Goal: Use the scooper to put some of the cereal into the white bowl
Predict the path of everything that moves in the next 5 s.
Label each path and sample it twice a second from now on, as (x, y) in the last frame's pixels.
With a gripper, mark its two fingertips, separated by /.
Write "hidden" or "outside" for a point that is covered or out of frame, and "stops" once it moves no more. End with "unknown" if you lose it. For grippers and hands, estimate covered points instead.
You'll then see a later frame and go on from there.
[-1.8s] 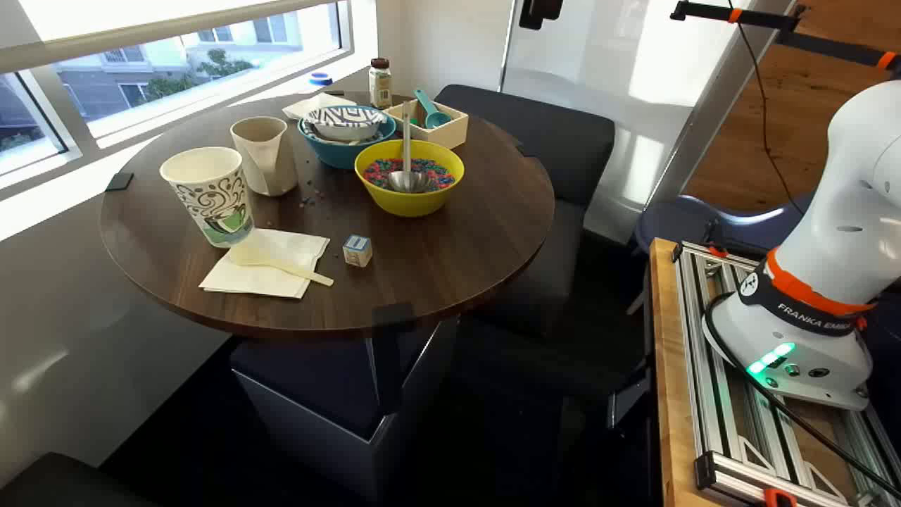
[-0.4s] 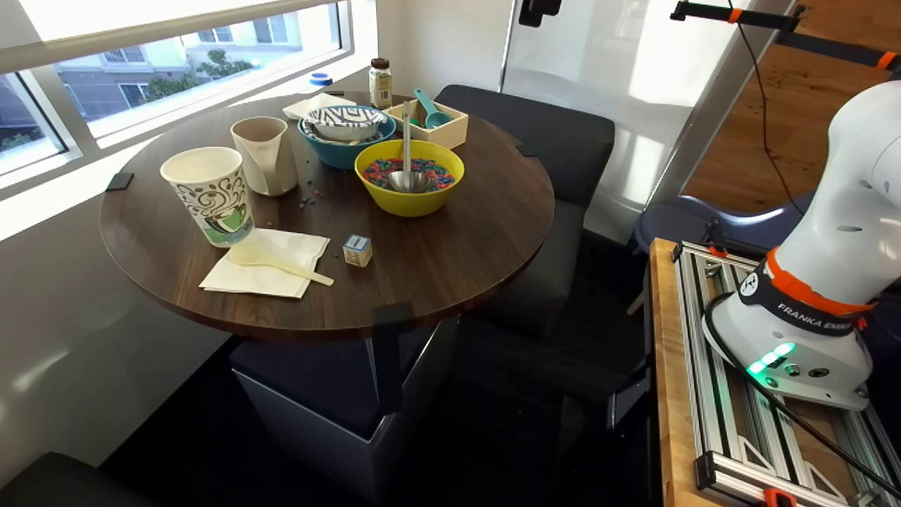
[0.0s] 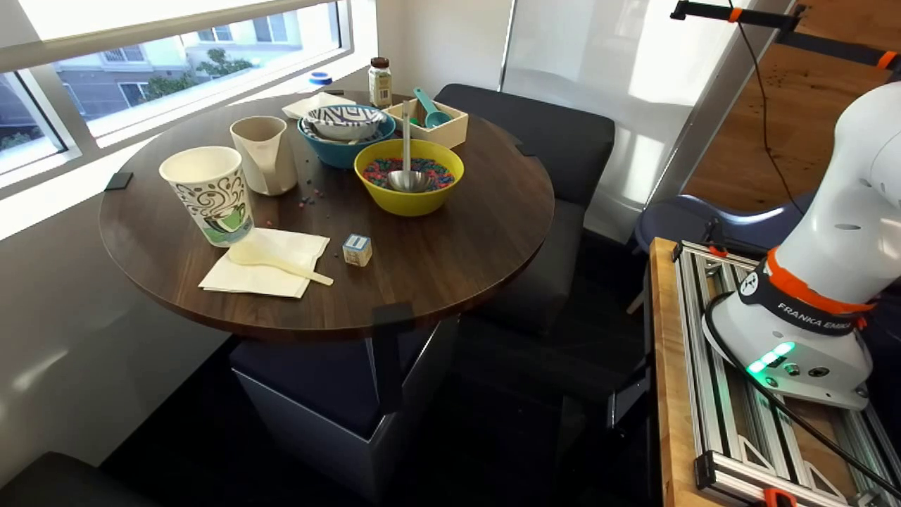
gripper: outside outside (441, 36)/(429, 20) (438, 42)/(425, 27) (429, 39)/(423, 28) (422, 55)/(423, 49) (418, 60)/(419, 55) (417, 66)/(419, 63) (420, 86)/(420, 85) (416, 96)/(416, 96) (416, 97)/(415, 96)

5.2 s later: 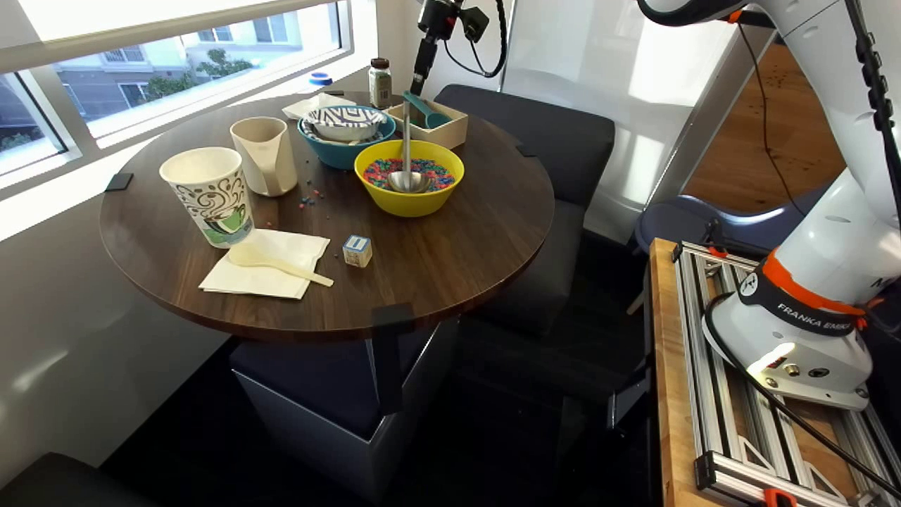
teal scooper: (429, 113) (429, 113) (429, 113) (429, 114) (429, 114) (426, 111) (418, 77) (410, 36) (397, 42) (384, 59) (370, 76)
gripper: (416, 96)/(416, 95) (417, 93)/(416, 92) (414, 97)/(413, 95) (404, 102)/(401, 99) (397, 103)/(395, 101) (394, 100)/(393, 99) (392, 77)/(392, 75) (375, 12)/(375, 10) outside outside (324, 39)/(325, 37)

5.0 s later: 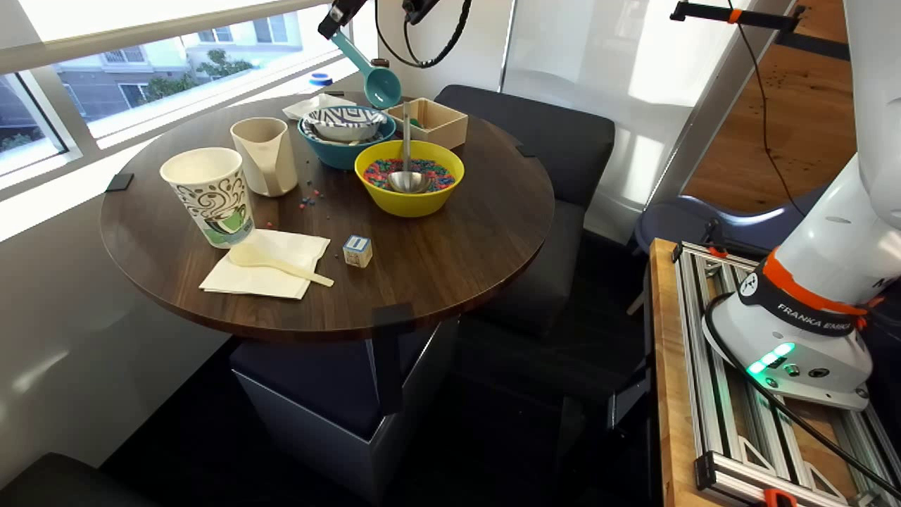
teal scooper: (370, 76) (388, 96) (398, 107) (405, 116) (413, 126) (402, 125) (404, 136) (411, 146) (407, 147) (406, 152) (411, 156)
gripper: (324, 39)/(325, 37) (335, 68)/(336, 66) (358, 69)/(359, 67) (360, 83)/(360, 82) (372, 91)/(373, 91) (360, 89)/(360, 89) (355, 105)/(355, 105) (364, 120)/(364, 120) (359, 118)/(359, 118) (356, 131)/(356, 132) (358, 140)/(358, 140)

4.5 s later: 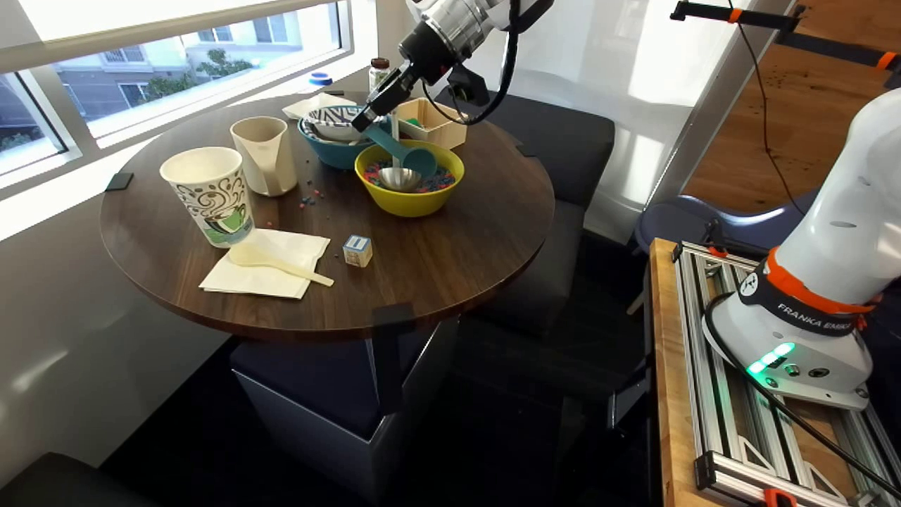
teal scooper: (405, 152) (411, 156) (416, 160) (425, 159) (431, 154) (418, 133) (390, 104) (386, 99) (366, 76) (348, 49) (336, 56)
gripper: (356, 130)/(356, 131) (358, 140)/(358, 140) (364, 142)/(365, 143) (376, 140)/(376, 140) (382, 132)/(382, 130) (369, 104)/(370, 102) (348, 76)/(348, 72) (346, 73)/(346, 69) (338, 46)/(337, 41) (344, 17)/(342, 13) (330, 14)/(328, 11)

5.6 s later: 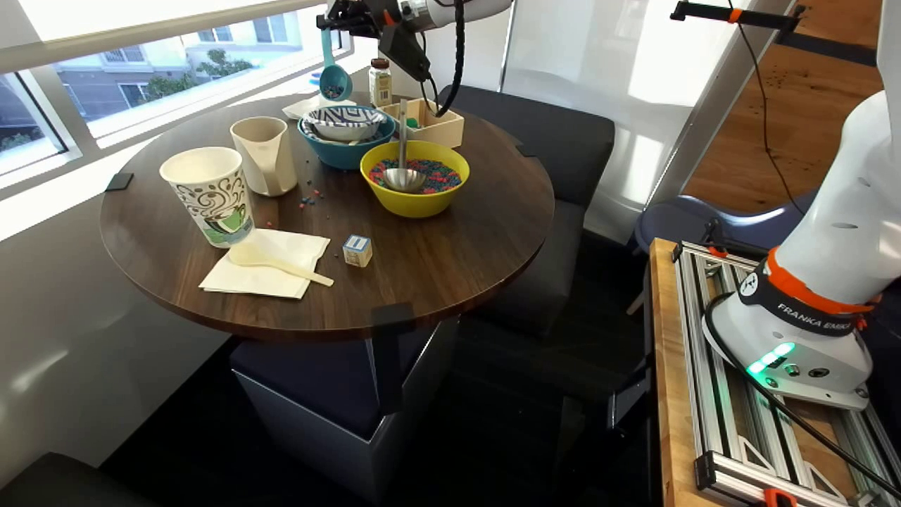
teal scooper: (334, 72) (333, 76) (333, 80) (335, 81) (337, 74) (334, 67) (336, 80) (362, 49) (393, 33) (402, 46) (408, 64)
gripper: (319, 27)/(316, 25) (315, 30)/(312, 29) (309, 32)/(306, 32) (296, 35)/(293, 37) (305, 13)/(303, 16) (290, 19)/(288, 22) (290, 38)/(288, 41) outside outside outside (395, 27)/(393, 24)

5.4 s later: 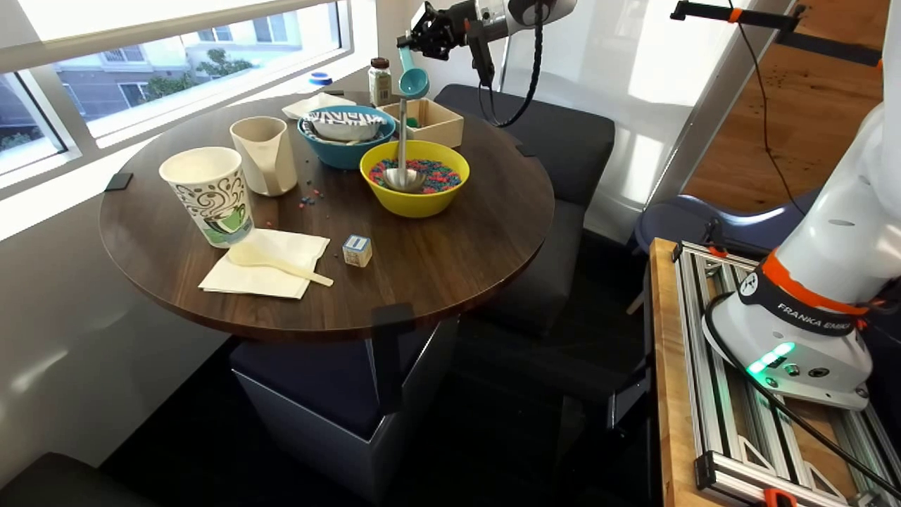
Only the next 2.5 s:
teal scooper: (412, 77) (414, 97) (421, 111) stops
gripper: (398, 49)/(396, 47) (397, 74)/(395, 71) (399, 88)/(396, 85) (403, 83)/(386, 67) (405, 37)/(383, 12) (414, 25)/(396, 15)

